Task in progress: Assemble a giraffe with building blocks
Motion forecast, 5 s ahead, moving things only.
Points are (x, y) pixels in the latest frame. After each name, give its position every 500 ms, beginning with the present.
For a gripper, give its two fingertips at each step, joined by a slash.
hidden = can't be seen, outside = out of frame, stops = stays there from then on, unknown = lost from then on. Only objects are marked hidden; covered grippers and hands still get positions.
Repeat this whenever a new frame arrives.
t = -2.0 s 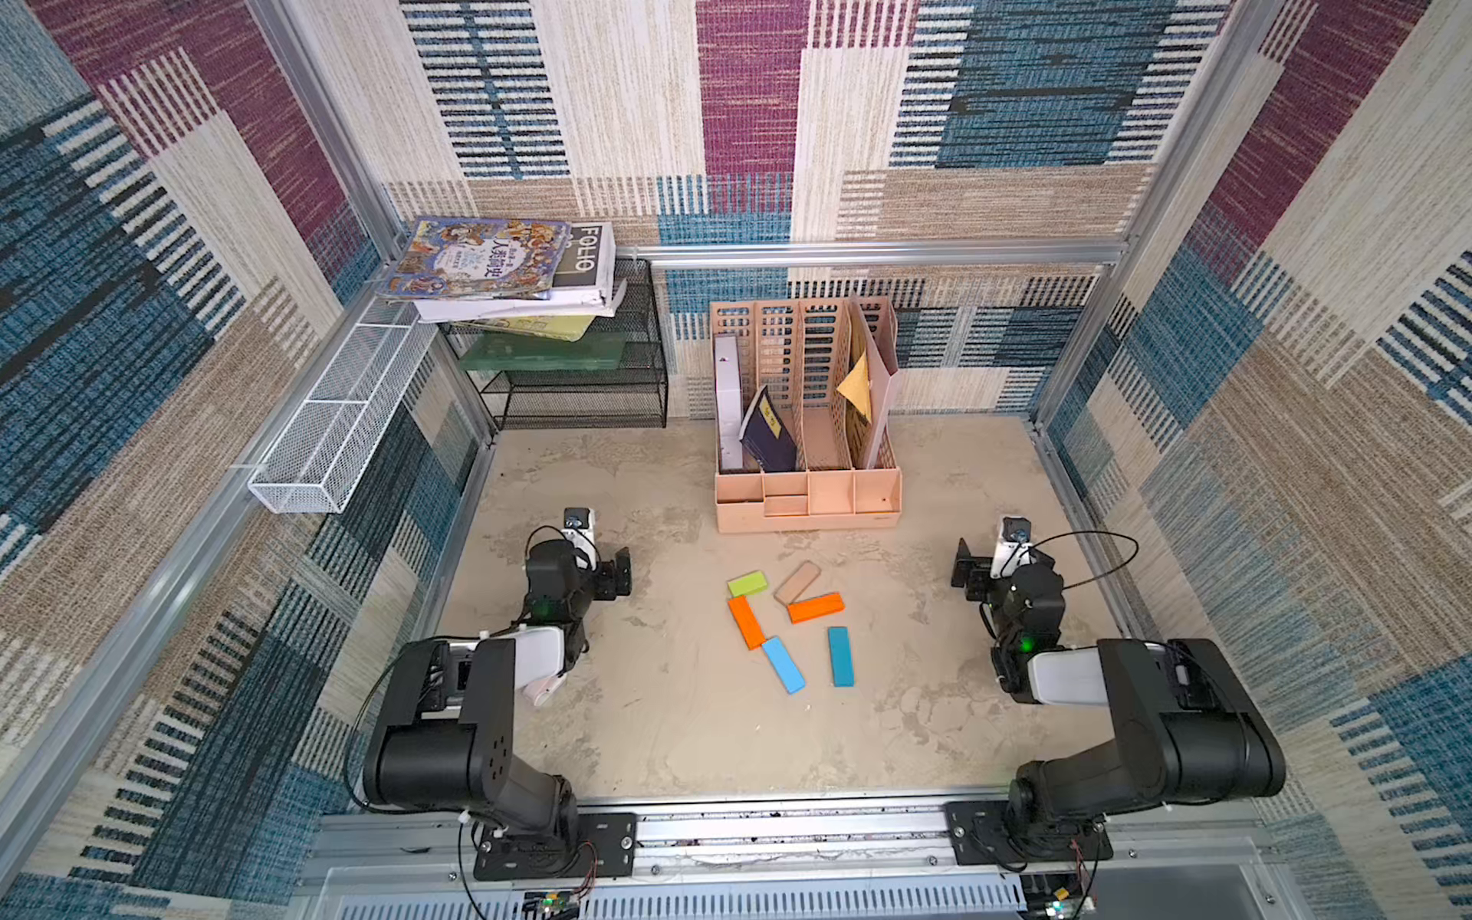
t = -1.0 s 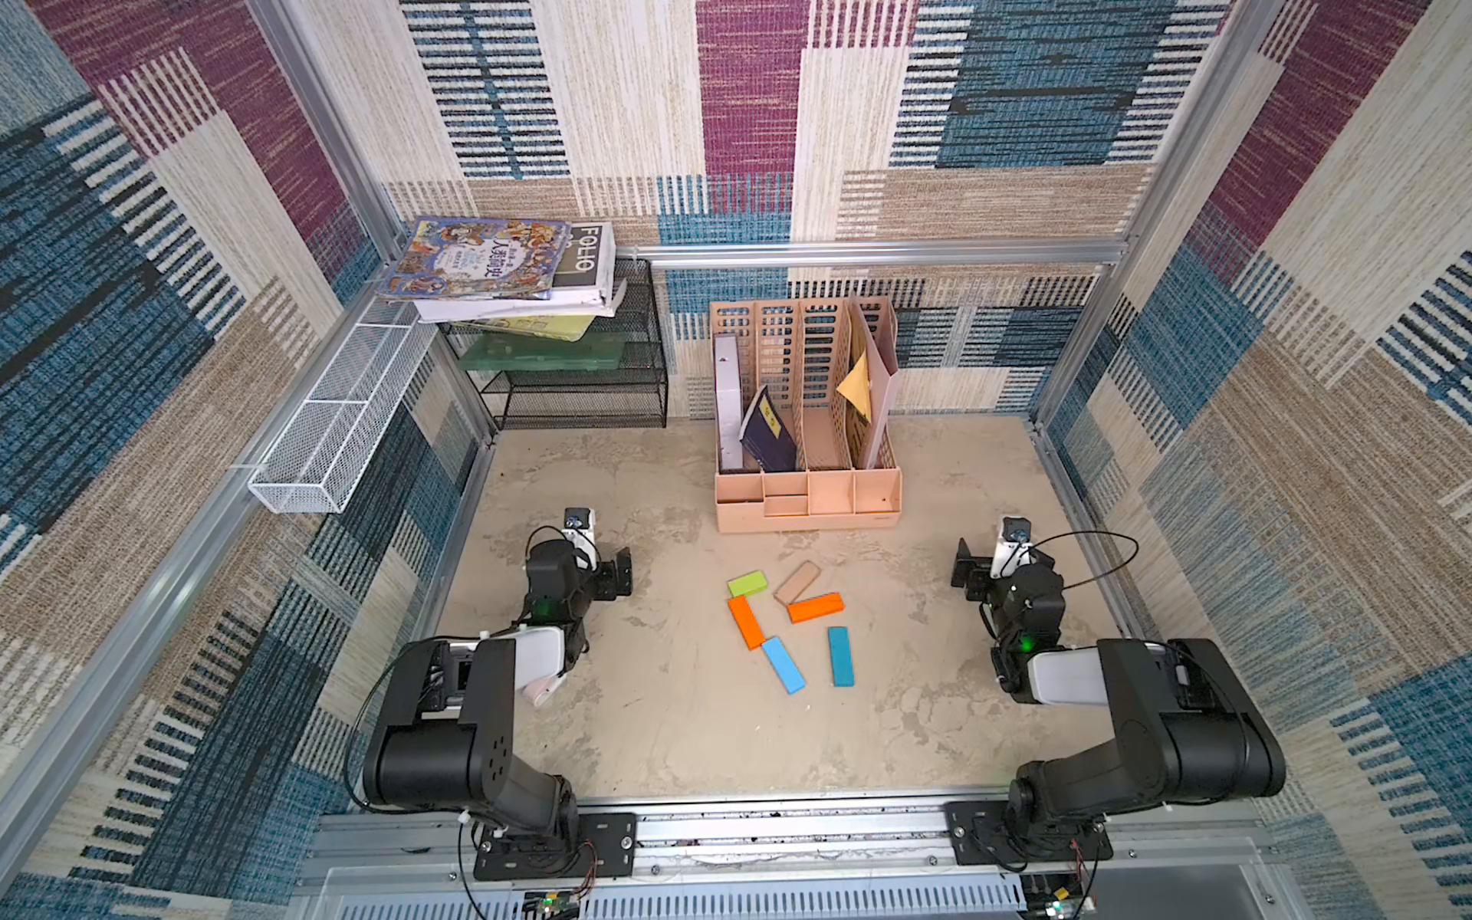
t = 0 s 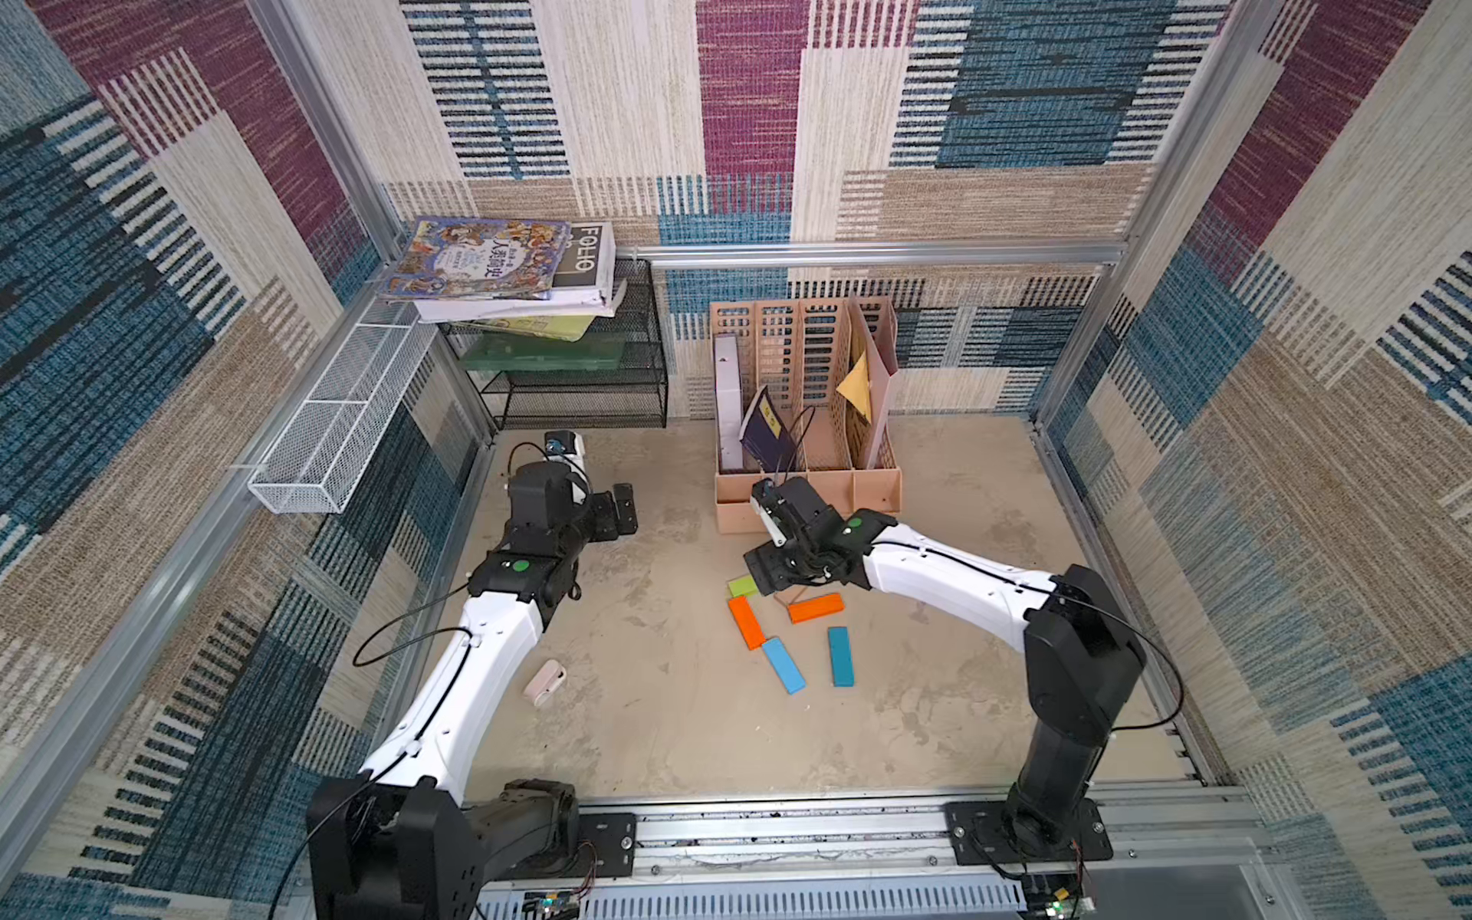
robot's right gripper: (752, 568)/(796, 545) (720, 586)/(766, 564) (730, 588)/(769, 573) (730, 592)/(772, 578) (741, 586)/(772, 577) (754, 569)/(786, 565) (755, 568)/(788, 564) (755, 569)/(788, 566) (758, 563)/(791, 562) (753, 563)/(803, 557) (767, 578)/(819, 571)

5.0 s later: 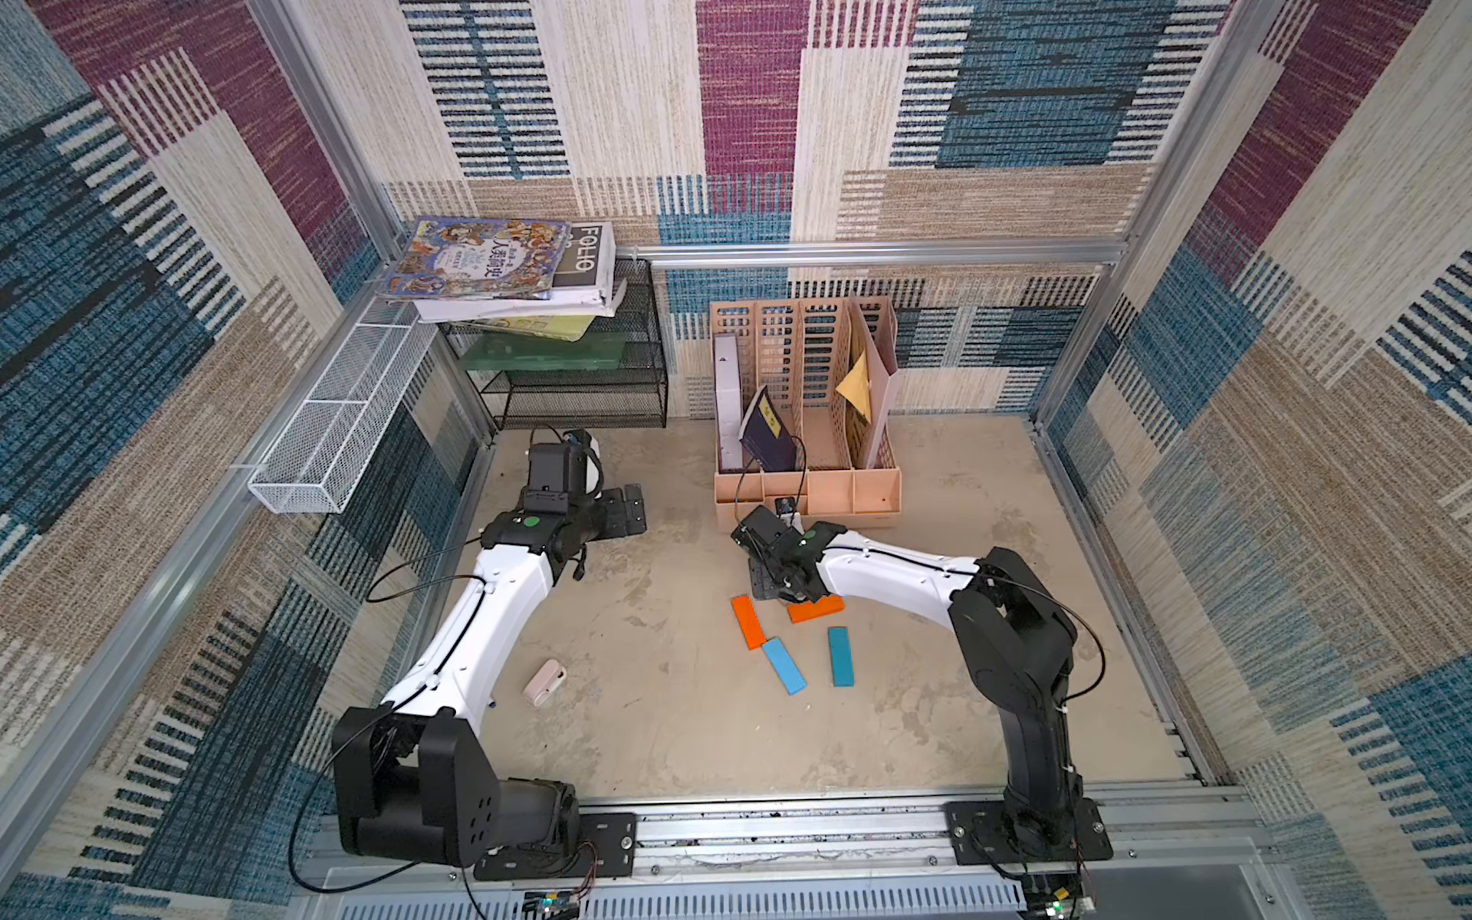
orange block: (814, 607) (814, 607) (826, 626) (830, 642) stops
robot's right gripper: (767, 578)/(819, 571) (776, 578)/(824, 578) (802, 607)/(827, 607) (796, 609)/(843, 606) (801, 578)/(822, 576) (795, 594)/(811, 593) (785, 587)/(801, 586) (779, 585)/(794, 584) (779, 577)/(795, 576) (775, 575)/(791, 574) (762, 581)/(799, 577)

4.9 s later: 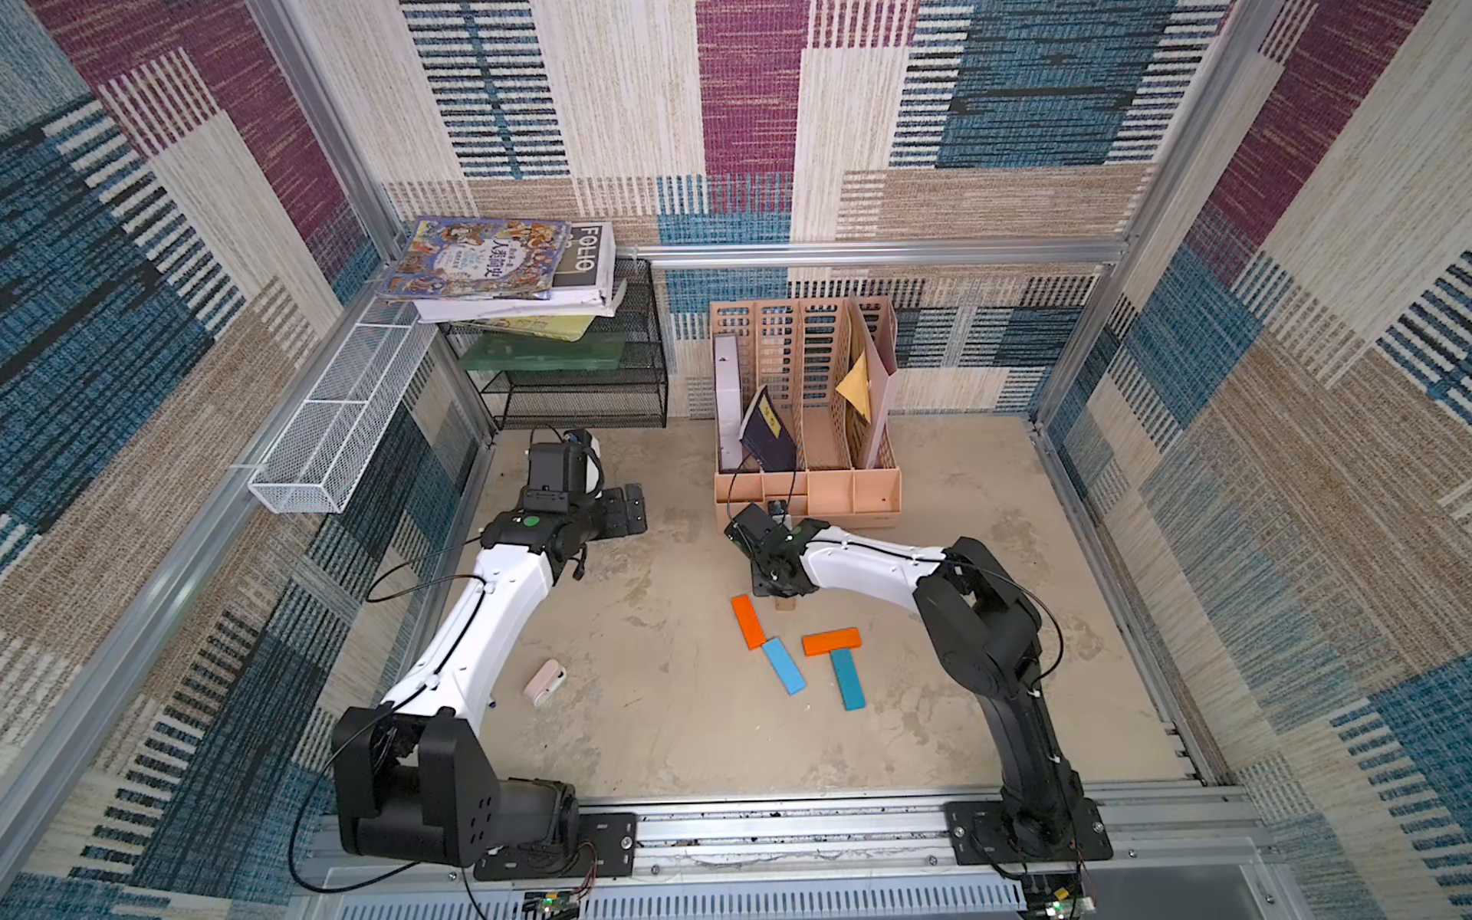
orange block: (745, 621) (745, 621) (745, 621) (750, 625) (778, 651) (782, 649) (785, 643) stops
light blue block: (784, 665) (784, 665) (784, 665) (786, 669) (808, 702) stops
robot's right gripper: (767, 580)/(795, 578) (763, 583)/(808, 578) (735, 615)/(773, 602) (739, 618)/(755, 613) (768, 644)/(785, 640) (773, 640)/(791, 638) (778, 634)/(796, 632) (778, 628)/(796, 627) (775, 625)/(807, 623) (784, 626)/(841, 619) (822, 609)/(866, 608)

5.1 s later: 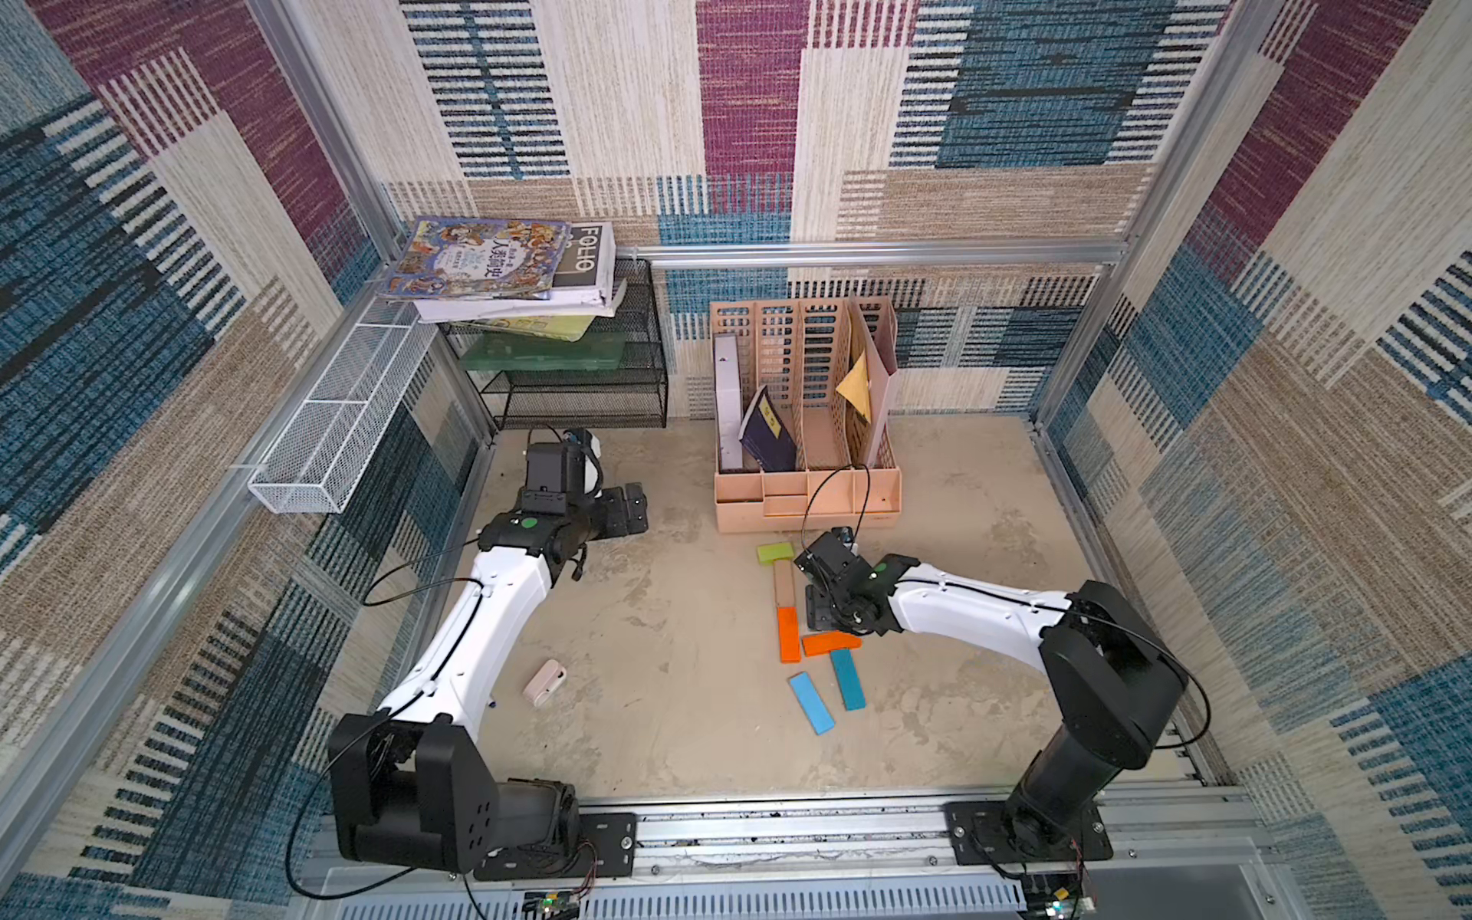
robot's right gripper: (817, 610)/(859, 608) (807, 629)/(848, 624) (806, 632)/(848, 627) (810, 631)/(854, 630) (819, 621)/(865, 624) (877, 647)/(921, 650) (864, 649)/(907, 651) (859, 645)/(902, 646) (846, 670)/(890, 668) (832, 693)/(876, 689) (837, 696)/(875, 693)

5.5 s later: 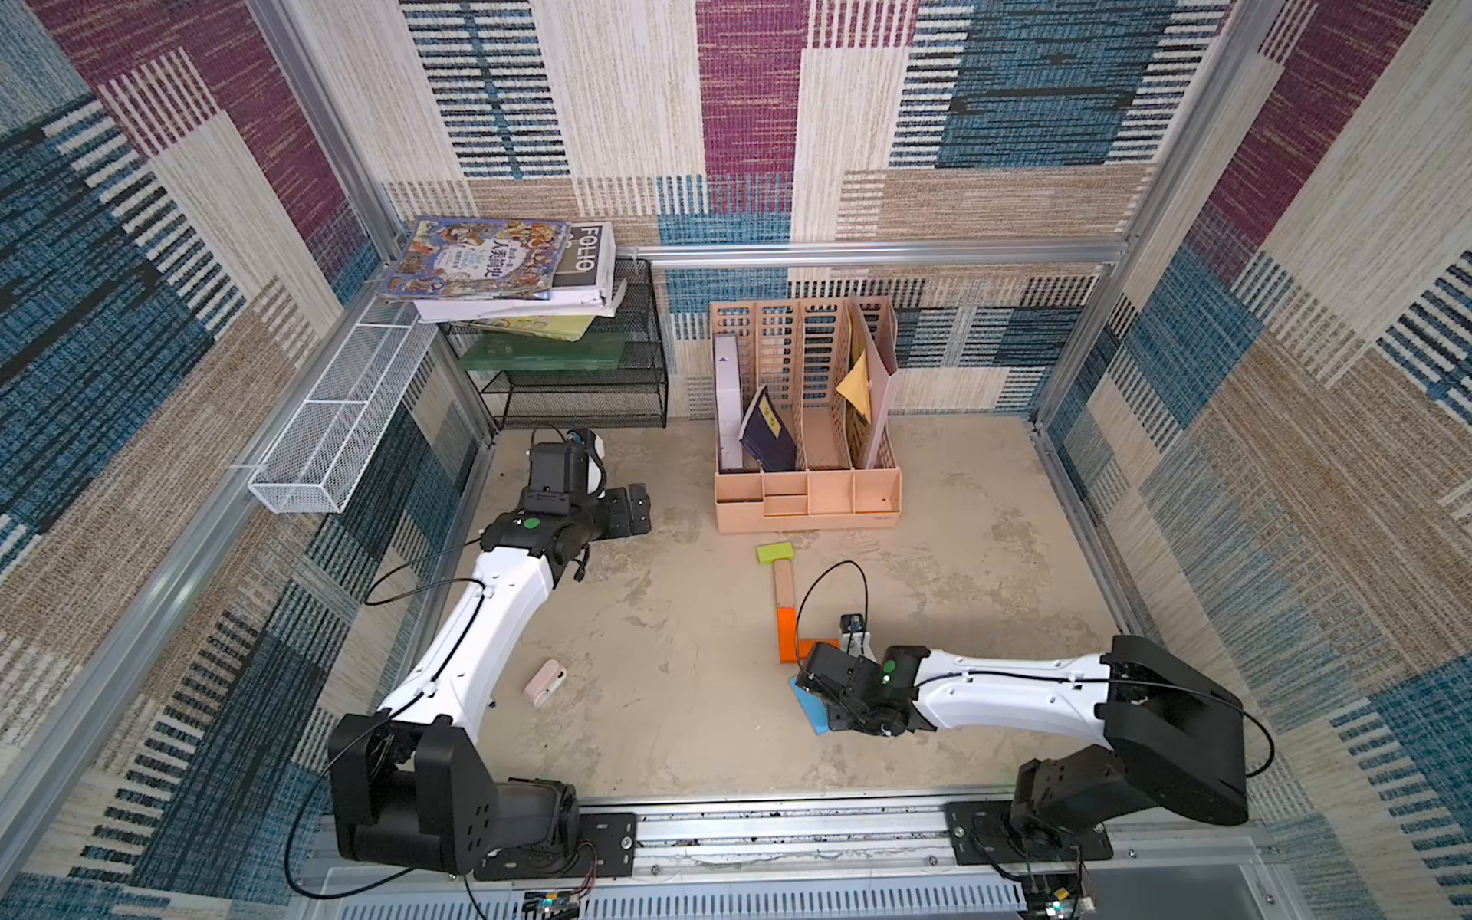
robot's left gripper: (590, 509)/(648, 502) (592, 510)/(650, 503) (592, 510)/(650, 503) (592, 510)/(650, 503) (592, 510)/(650, 503) (592, 510)/(650, 503) (592, 510)/(650, 503) (616, 509)/(672, 506) (725, 633)/(781, 644) (772, 700)/(834, 704) (776, 712)/(838, 704)
robot's right gripper: (835, 704)/(868, 701) (839, 706)/(869, 704) (841, 706)/(870, 705) (842, 709)/(868, 707) (843, 709)/(867, 708) (847, 710)/(872, 710) (849, 710)/(878, 709) (841, 678)/(891, 678) (948, 567)/(1008, 585) (923, 545)/(980, 559) (922, 540)/(976, 551)

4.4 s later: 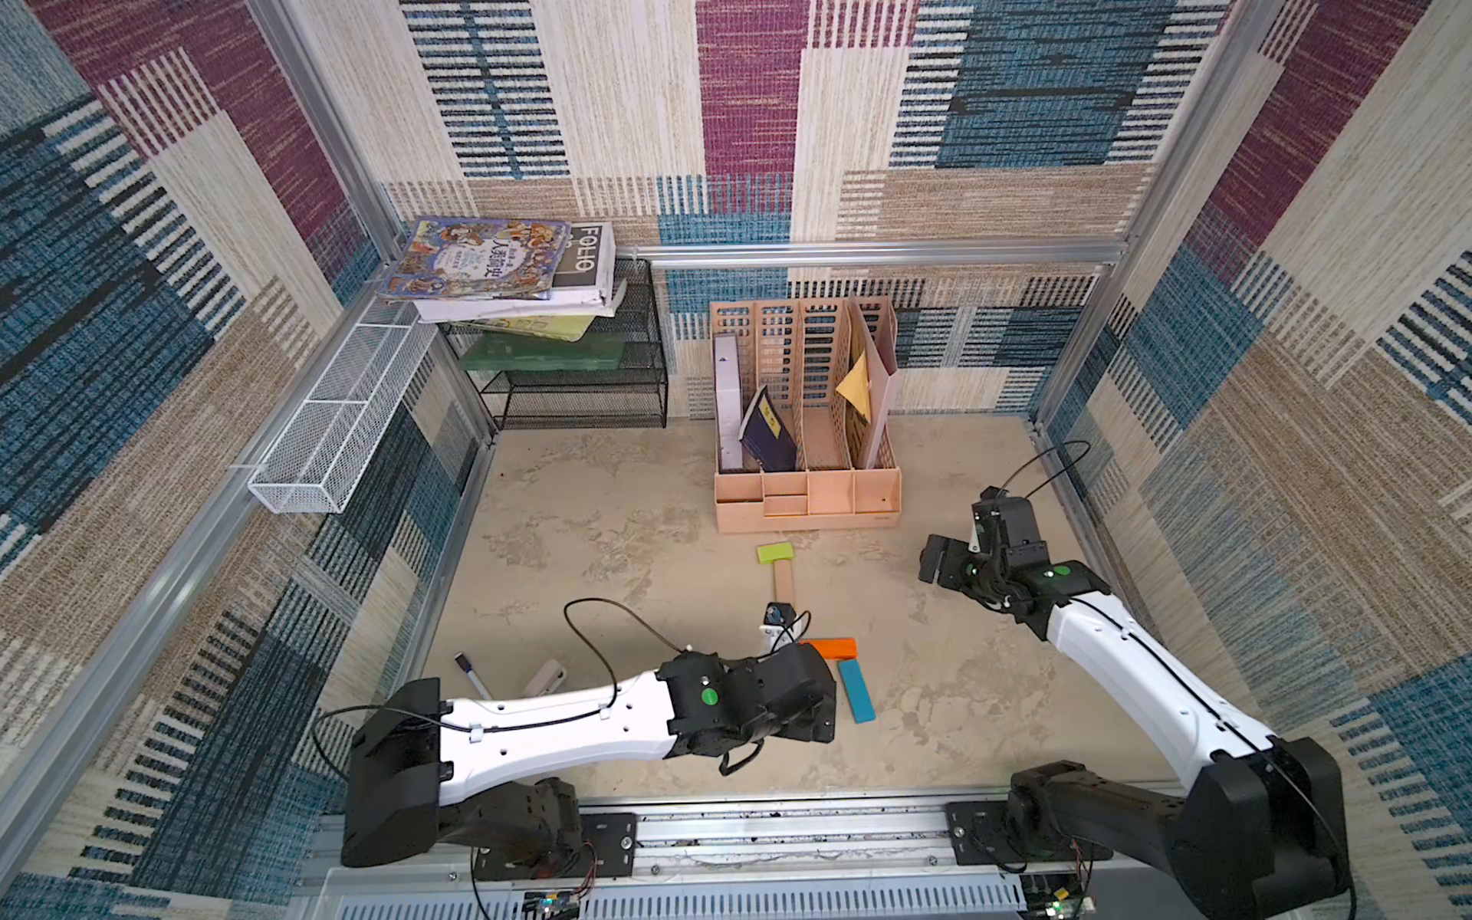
robot's left gripper: (770, 693)/(833, 701) (769, 709)/(831, 702) (807, 729)/(854, 710) (792, 745)/(834, 715) (806, 744)/(846, 716) (805, 738)/(835, 717) (812, 734)/(834, 718) (799, 742)/(816, 731) (774, 747)/(795, 745) (780, 745)/(800, 750) (782, 730)/(801, 737)

